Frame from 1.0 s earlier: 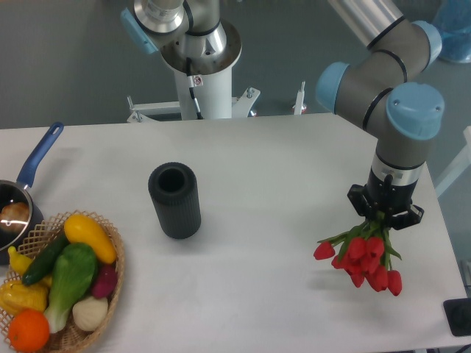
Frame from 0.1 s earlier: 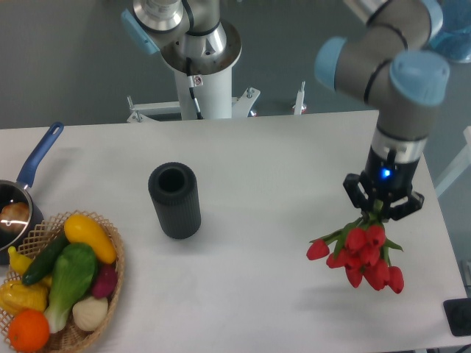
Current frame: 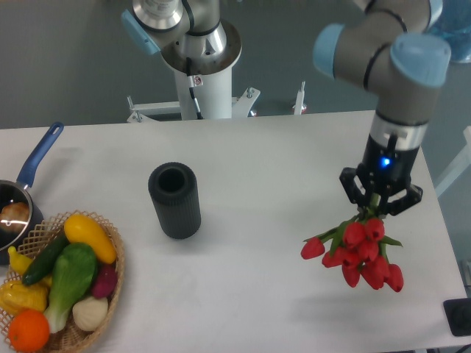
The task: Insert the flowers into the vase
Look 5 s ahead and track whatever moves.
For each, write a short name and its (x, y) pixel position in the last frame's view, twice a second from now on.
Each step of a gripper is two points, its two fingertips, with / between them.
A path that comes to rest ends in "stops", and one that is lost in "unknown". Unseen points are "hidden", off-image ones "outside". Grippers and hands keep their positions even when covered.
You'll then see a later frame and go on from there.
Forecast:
red tulip bouquet: (358, 245) (322, 238) (232, 232) (175, 182) (162, 164) (160, 164) (164, 177) (159, 187) (155, 188) stops
gripper: (368, 223)/(368, 223) (328, 221)/(328, 221) (250, 229)/(250, 229) (185, 180)/(185, 180) (170, 153)/(170, 153) (175, 162)/(175, 162) (178, 174)/(178, 174) (173, 184)/(172, 183) (167, 185)/(165, 183) (168, 190)/(163, 184) (183, 199)/(159, 170)

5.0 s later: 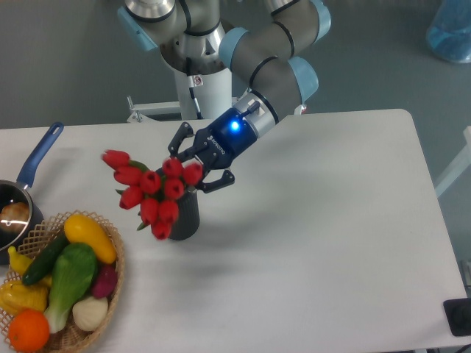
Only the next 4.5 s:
red tulip bouquet: (157, 190) (163, 174) (172, 166) (181, 165) (178, 165) (163, 167) (165, 168) (170, 167) (173, 164) (175, 162)
dark ribbed vase: (177, 202) (179, 204) (181, 205) (184, 206) (184, 210) (179, 210) (180, 210) stops
gripper: (183, 199)/(159, 170) (190, 202)/(160, 166) (203, 202)/(171, 169) (222, 196)/(188, 166) (232, 189)/(196, 162) (203, 190)/(168, 159) (209, 200)/(174, 168) (216, 189)/(180, 160) (214, 158)/(175, 130) (286, 146)/(238, 124)

